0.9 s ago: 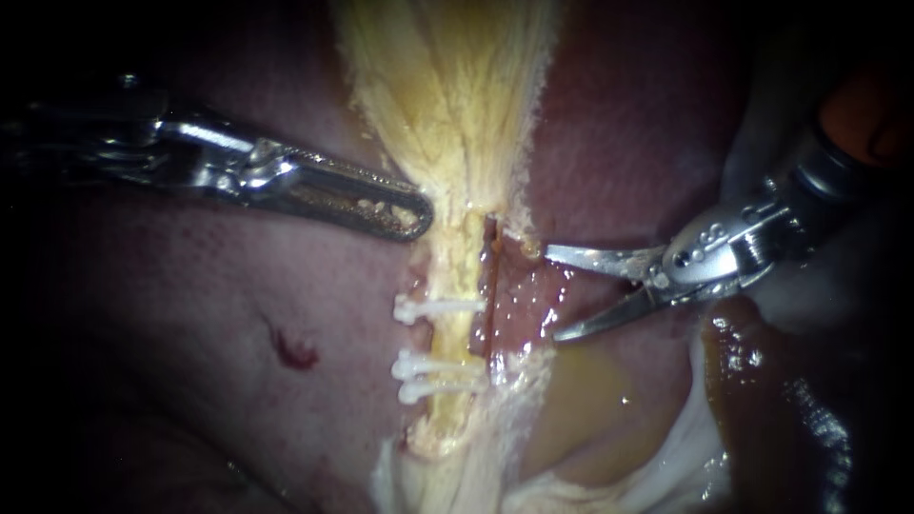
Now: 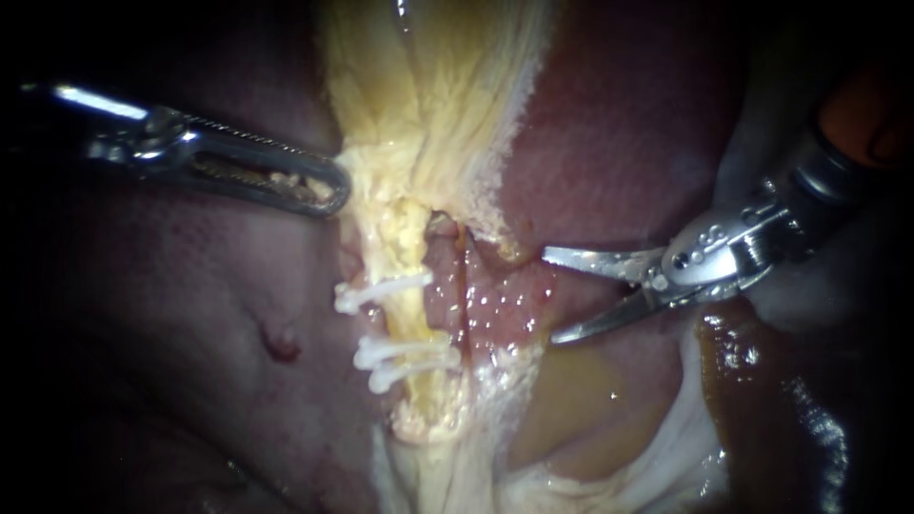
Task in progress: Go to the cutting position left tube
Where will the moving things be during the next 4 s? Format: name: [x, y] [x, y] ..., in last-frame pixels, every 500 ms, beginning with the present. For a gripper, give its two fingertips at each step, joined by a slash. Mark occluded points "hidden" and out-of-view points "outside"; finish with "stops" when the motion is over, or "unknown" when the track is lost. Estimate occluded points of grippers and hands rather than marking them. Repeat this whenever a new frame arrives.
yellowish duct with white clips: [410, 317] [416, 321] [417, 323] [418, 324] [417, 326] [408, 328] [405, 329] [400, 332] [396, 336]
left gripper: [348, 184]/[346, 194] [360, 196]/[357, 206] [362, 196]/[359, 206] [364, 197]/[361, 207] [370, 197]/[367, 207] stops
right gripper: [544, 254]/[550, 340] [493, 276]/[497, 360] [459, 282]/[462, 358] [431, 290]/[433, 361] [400, 304]/[403, 377] [346, 311]/[353, 383] [327, 318]/[339, 391] [310, 331]/[327, 407] [303, 343]/[320, 425]

